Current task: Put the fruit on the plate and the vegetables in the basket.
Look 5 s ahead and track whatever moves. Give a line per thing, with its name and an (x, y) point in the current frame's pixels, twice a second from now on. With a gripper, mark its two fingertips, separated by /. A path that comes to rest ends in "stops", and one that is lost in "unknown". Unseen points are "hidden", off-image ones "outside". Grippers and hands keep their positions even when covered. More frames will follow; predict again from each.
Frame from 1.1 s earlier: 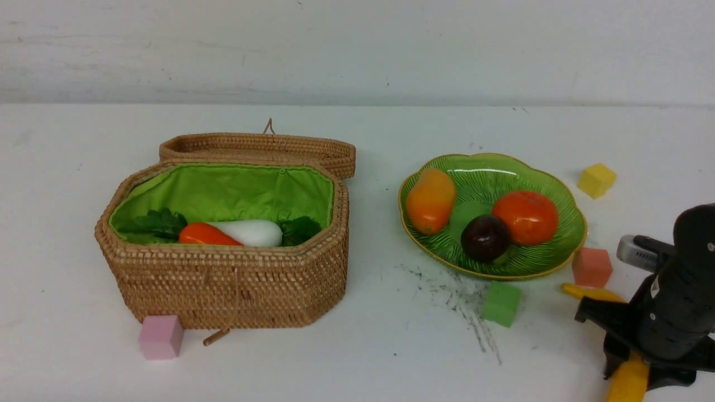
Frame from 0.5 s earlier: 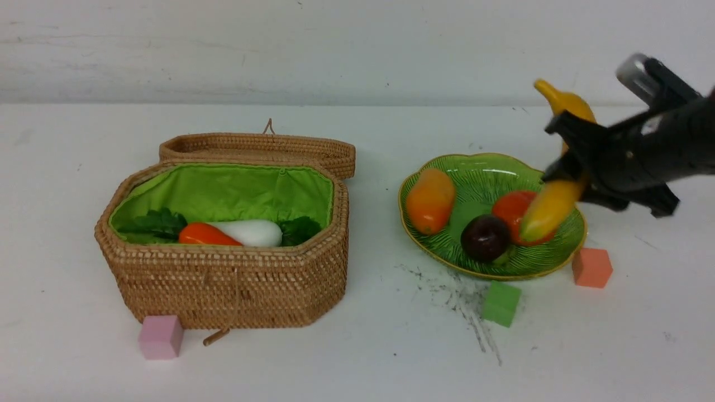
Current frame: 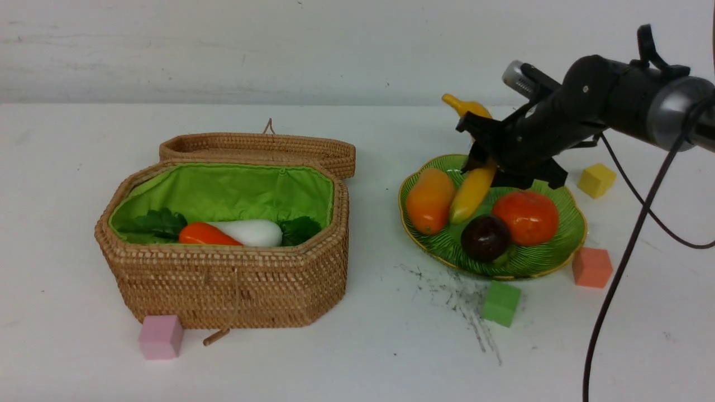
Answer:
yellow banana: (475, 160) (496, 194) (494, 199) (492, 204) stops
robot's right gripper: (465, 166)/(489, 180) (467, 155)/(506, 174) (665, 102)/(671, 102) outside outside outside outside outside stops

